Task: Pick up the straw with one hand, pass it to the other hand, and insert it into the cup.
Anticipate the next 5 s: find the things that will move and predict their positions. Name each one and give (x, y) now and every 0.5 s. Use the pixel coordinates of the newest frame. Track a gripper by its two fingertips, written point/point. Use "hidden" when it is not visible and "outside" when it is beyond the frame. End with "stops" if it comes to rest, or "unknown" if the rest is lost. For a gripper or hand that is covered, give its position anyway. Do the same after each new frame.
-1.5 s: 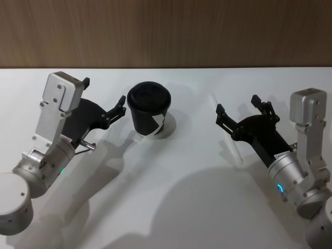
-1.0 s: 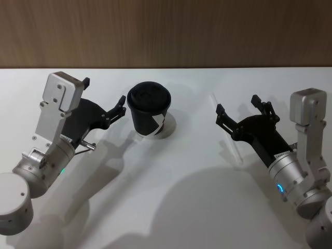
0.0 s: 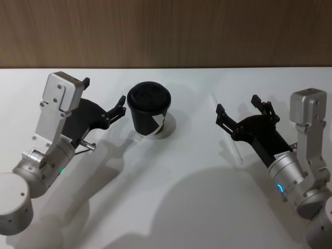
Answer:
white straw: (226, 128) (226, 128) (226, 128) (226, 128) (226, 128) (226, 128) (226, 128) (226, 128) (224, 125) (221, 123) (218, 120)
robot's right gripper: (220, 105)/(254, 95) (220, 105)/(254, 95) (221, 108)/(255, 98) (223, 122)/(257, 114) (224, 137)/(258, 128) (228, 144)/(261, 135) (226, 151)/(259, 143) (232, 151)/(253, 146) (235, 151)/(243, 150) (230, 152)/(231, 152) (232, 137)/(234, 136)

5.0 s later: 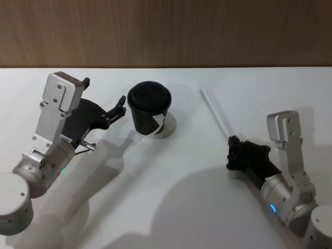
white straw: (218, 120) (220, 75) (222, 30) (200, 15) (171, 10) (150, 11) (142, 10) stops
robot's left gripper: (88, 80)/(123, 98) (88, 80)/(123, 98) (88, 80)/(123, 98) (88, 80)/(123, 98) (88, 80)/(123, 98) (88, 80)/(123, 98) (89, 78)/(124, 96) (106, 60)/(141, 79) (118, 33)/(155, 54) (108, 27)/(145, 48) (102, 33)/(139, 55)
robot's right gripper: (232, 137)/(234, 136) (241, 95)/(242, 95) (235, 53)/(237, 52) (214, 31)/(216, 30) (187, 27)/(188, 26) (167, 29)/(168, 28) (162, 28)/(163, 27) stops

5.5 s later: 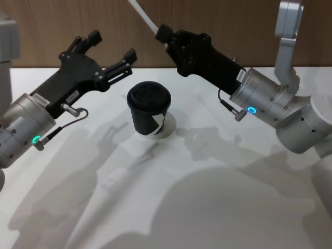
robot's left gripper: (98, 33)/(133, 51) (87, 34)/(118, 49) (95, 31)/(121, 45) (106, 22)/(128, 34) (111, 14)/(132, 27) (117, 6)/(135, 18) outside/(139, 8) outside outside outside outside

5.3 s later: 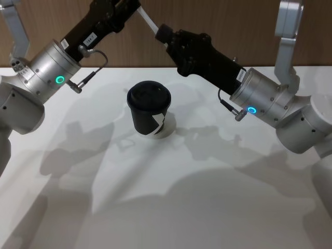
white straw: (140, 10) (137, 9) (134, 8) (133, 8) (135, 10) (136, 15) (138, 21) (141, 27) (145, 33) (145, 35) (143, 36)
robot's left gripper: outside outside outside outside outside outside (146, 12)/(147, 13) (151, 22)/(151, 22) (156, 28)/(157, 29) (156, 31)/(157, 32) (155, 34)/(156, 35)
robot's right gripper: (159, 28)/(160, 27) (159, 28)/(160, 27) (157, 28)/(160, 24) (150, 32)/(163, 18) (147, 37)/(168, 15) stops

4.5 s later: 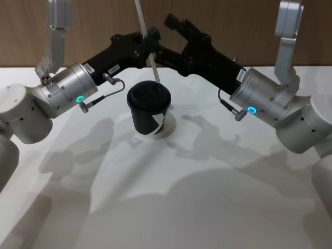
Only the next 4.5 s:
white straw: (145, 35) (143, 36) (144, 39) (144, 42) (144, 43) (145, 44) (153, 51) (157, 61) (160, 71) (163, 81)
robot's left gripper: (156, 31)/(157, 32) (155, 34)/(156, 35) (155, 38)/(156, 39) (155, 41)/(156, 42) (155, 41)/(156, 42) (156, 41)/(157, 41) (164, 49)/(165, 49) (166, 52)/(173, 58) (151, 51)/(170, 62) (132, 48)/(156, 62)
robot's right gripper: (147, 37)/(168, 15) (147, 37)/(168, 15) (147, 37)/(168, 15) (147, 37)/(168, 15) (147, 37)/(168, 15) (147, 37)/(168, 15) (147, 37)/(168, 15) (147, 37)/(168, 15) (148, 34)/(169, 12) (160, 37)/(184, 15)

